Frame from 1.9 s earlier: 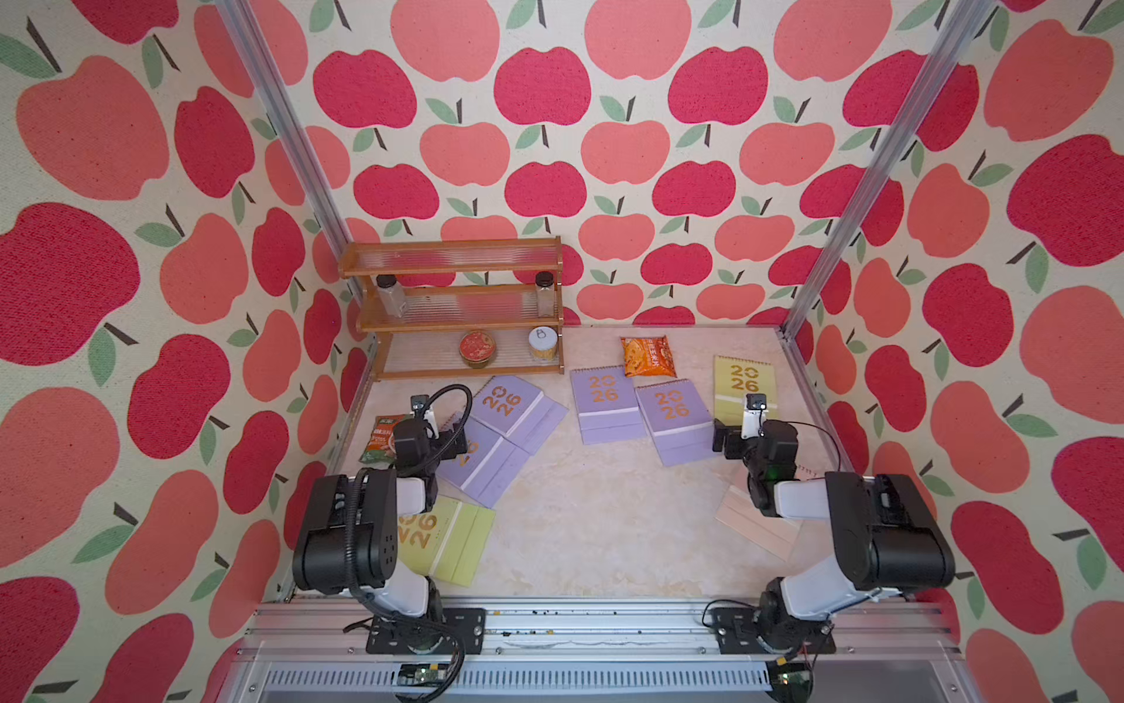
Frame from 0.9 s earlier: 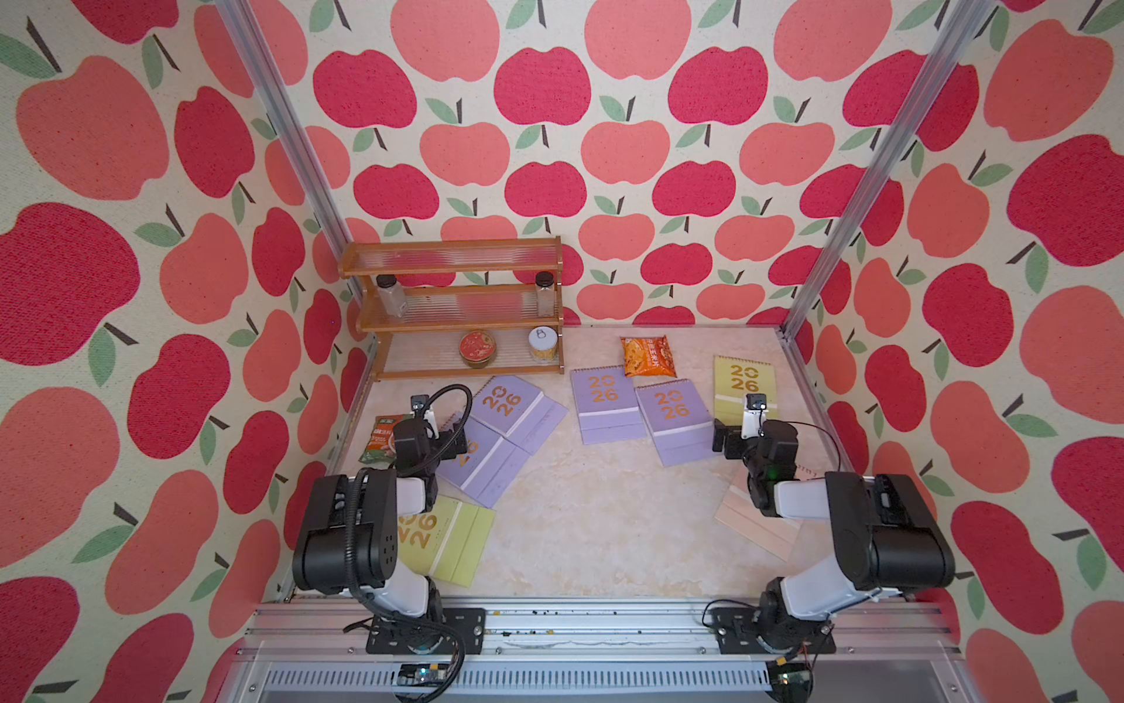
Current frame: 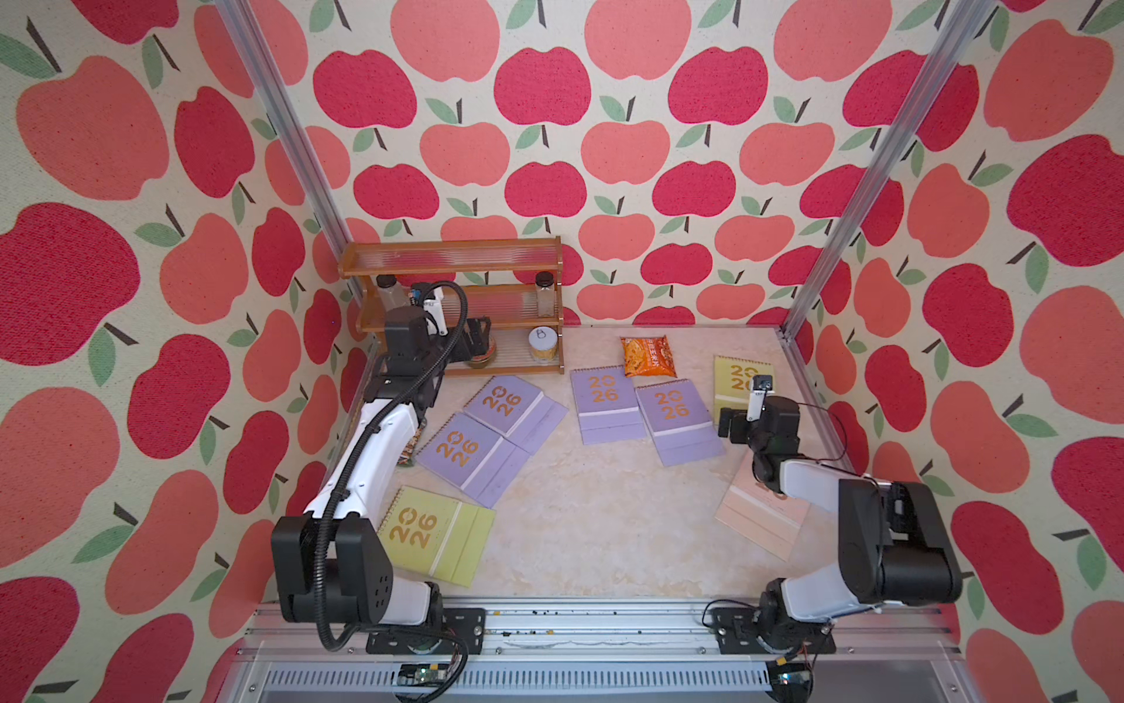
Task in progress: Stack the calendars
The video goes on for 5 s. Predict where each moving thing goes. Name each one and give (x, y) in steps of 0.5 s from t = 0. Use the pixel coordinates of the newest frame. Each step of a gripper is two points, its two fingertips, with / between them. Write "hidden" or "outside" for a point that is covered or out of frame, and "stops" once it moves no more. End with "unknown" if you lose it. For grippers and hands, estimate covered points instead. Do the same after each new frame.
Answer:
pink 2026 calendar: (769, 497) (769, 497) (769, 497) (769, 497) (770, 497) (771, 497) (771, 497) (769, 494) (766, 492) (756, 491) (724, 440)
robot's left gripper: (448, 328)/(489, 322) (640, 414)/(672, 413) (696, 448)/(728, 447) (715, 473)/(748, 475) (730, 481)/(763, 482) (738, 485)/(768, 482) (738, 485)/(766, 480) (751, 485)/(778, 480) (743, 487)/(758, 485) (734, 484)/(736, 484) (706, 440)/(708, 440)
robot's right gripper: (725, 408)/(769, 411) (800, 425)/(843, 453) (796, 466)/(829, 503) (786, 472)/(814, 508) (786, 470)/(813, 504) (785, 471)/(811, 502) (783, 470)/(810, 500) (774, 466)/(799, 495) (772, 466)/(797, 494) (769, 468)/(795, 498) (772, 436)/(796, 462)

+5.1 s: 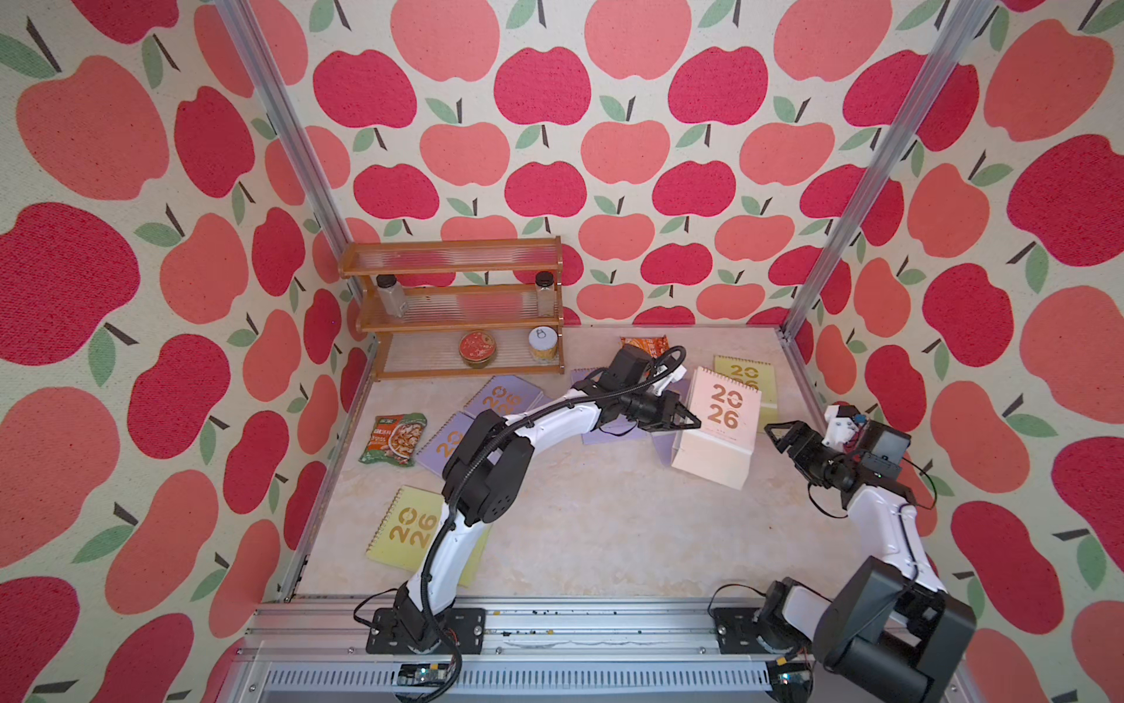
pink 2026 calendar: (717, 427) (657, 402) (643, 395) (622, 388) (620, 392) (622, 393) (616, 395) (616, 398) (598, 412) (592, 416) (582, 408)
robot's left gripper: (697, 425)/(698, 425) (633, 404)/(634, 404) (613, 398)/(615, 398) (594, 394)/(595, 393) (592, 397)/(593, 396) (597, 399)/(598, 399) (585, 397)/(590, 396) (560, 391)/(574, 389) (552, 394)/(568, 393) (564, 391)/(574, 390) (568, 391)/(570, 390)
robot's right gripper: (767, 427)/(788, 449) (745, 391)/(753, 401) (684, 382)/(686, 381) (680, 376)/(681, 372) (653, 388)/(651, 383) (642, 386)/(639, 382) (640, 387)/(639, 386) (638, 388)/(637, 388) (619, 395)/(618, 394) stops

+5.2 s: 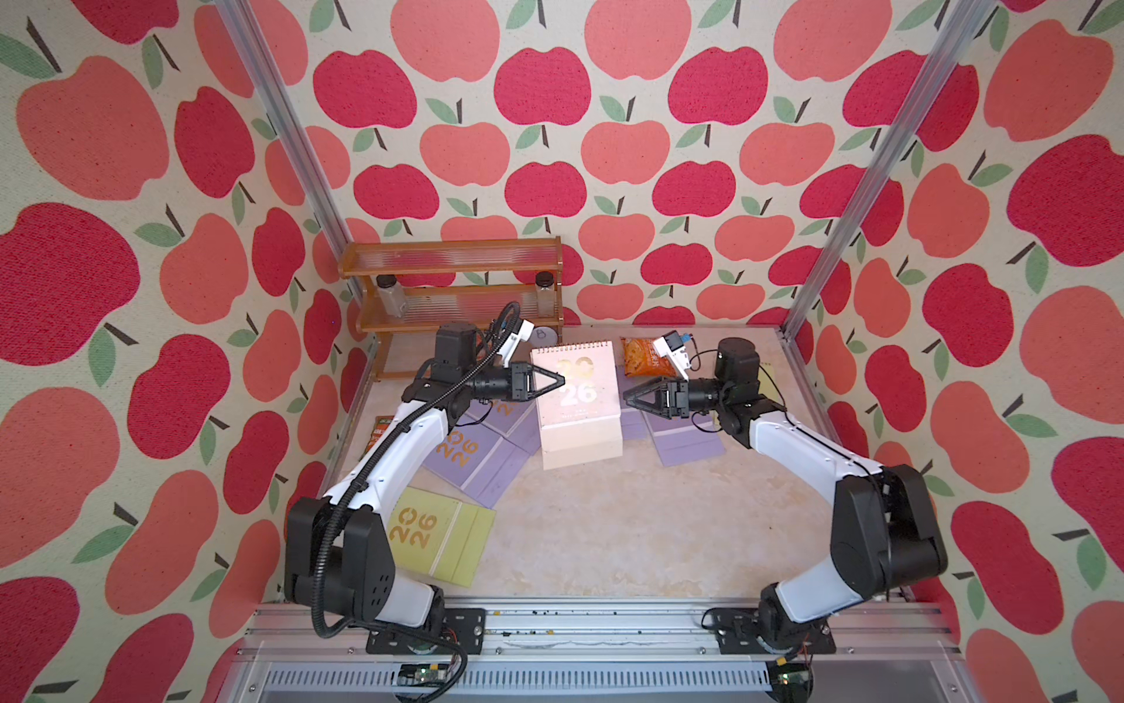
pink 2026 calendar: (578, 404) (585, 402) (588, 406) (592, 434) (609, 497) (609, 501) (613, 503) (618, 511) stops
robot's left gripper: (561, 381)/(562, 381) (567, 379)/(569, 379) (572, 382)/(573, 382) (554, 379)/(571, 375) (542, 383)/(562, 380) (544, 386)/(563, 383) (548, 390)/(567, 386) (549, 393)/(568, 389) (550, 393)/(569, 389) (578, 396)/(603, 391) (651, 396)/(680, 389)
robot's right gripper: (627, 401)/(624, 397) (622, 400)/(619, 396) (612, 402)/(610, 399) (610, 429)/(610, 430) (623, 487)/(625, 489) (625, 494)/(627, 496) (628, 496)/(632, 498) (636, 504)/(645, 509) (638, 494)/(662, 502) (701, 420)/(735, 430) (753, 396)/(785, 413)

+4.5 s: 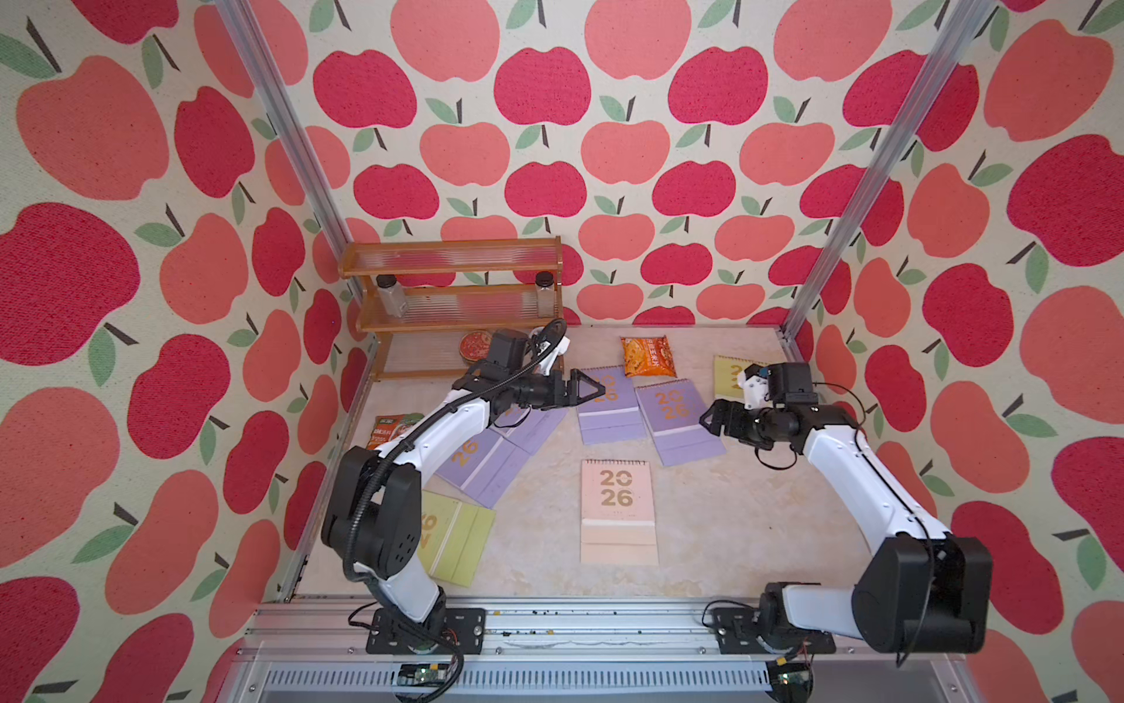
robot's left gripper: (578, 396)/(603, 391) (651, 396)/(680, 389) (686, 379)/(709, 369) (694, 386)/(719, 375) (695, 385)/(721, 373) (694, 384)/(720, 370) (697, 387)/(722, 371) (700, 392)/(725, 376) (683, 388)/(719, 384) (514, 321)/(559, 311) (388, 498)/(432, 457)
robot's right gripper: (701, 420)/(735, 431) (753, 396)/(785, 413) (763, 387)/(794, 405) (759, 385)/(788, 402) (752, 381)/(779, 398) (742, 379)/(768, 395) (739, 380)/(765, 396) (730, 381)/(756, 396) (745, 385)/(772, 401) (660, 375)/(689, 376) (530, 441)/(551, 423)

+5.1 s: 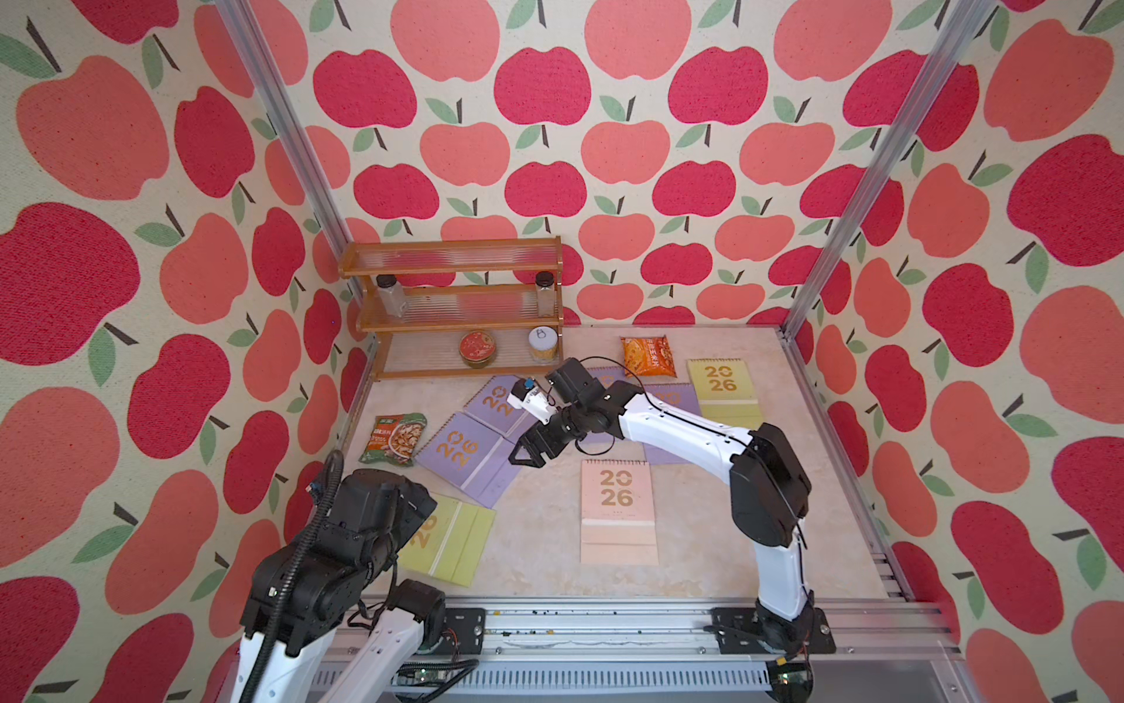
robot's left gripper: (380, 539)/(422, 491) (379, 591)/(415, 536) (374, 552)/(407, 500) (437, 451)/(469, 416) (545, 399)/(581, 384) (613, 405)/(647, 396) (631, 415)/(663, 404) (640, 421)/(672, 411) stops
robot's right gripper: (511, 460)/(532, 440) (478, 480)/(494, 461) (475, 483)/(490, 467) (553, 419)/(573, 415) (651, 381)/(676, 388) (687, 402)/(713, 413) (689, 407)/(715, 419) (686, 417)/(711, 429) (683, 426)/(708, 438) (687, 427)/(706, 442) (689, 406)/(703, 420)

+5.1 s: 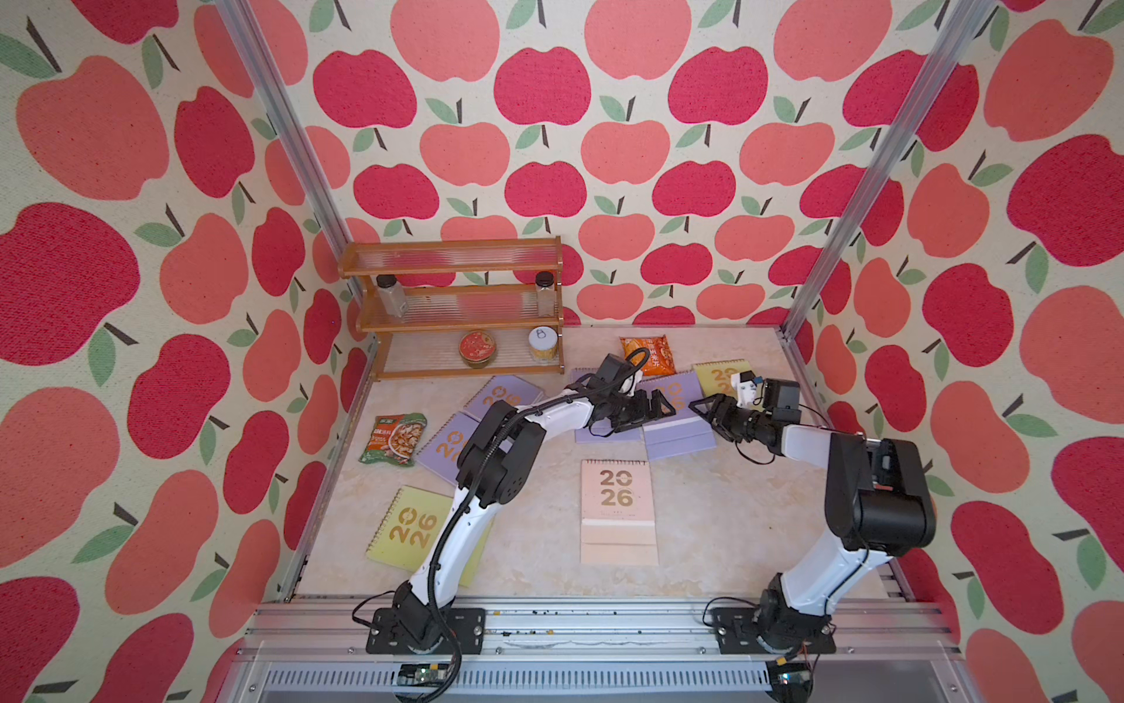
purple 2026 calendar: (676, 415) (675, 414) (693, 395) (694, 364) (645, 367) (622, 378) (607, 397) (605, 412) (616, 423) (624, 453) (622, 482)
robot's left gripper: (643, 424)/(674, 414) (642, 426)/(673, 415) (639, 405)/(670, 392) (589, 366)/(610, 349) (583, 366)/(602, 350) (588, 362)/(593, 357) (577, 373)/(579, 372) (582, 384)/(583, 383) (593, 388)/(595, 388) (571, 390)/(584, 381) (553, 393)/(569, 385)
robot's right gripper: (690, 405)/(702, 417) (694, 408)/(696, 410) (717, 397)/(720, 398) (722, 362)/(724, 364) (676, 362)/(676, 364) (652, 371)/(652, 373) (666, 372)/(672, 375) (641, 405)/(644, 401) (632, 397)/(632, 395) (637, 423)/(638, 423) (643, 474)/(645, 476)

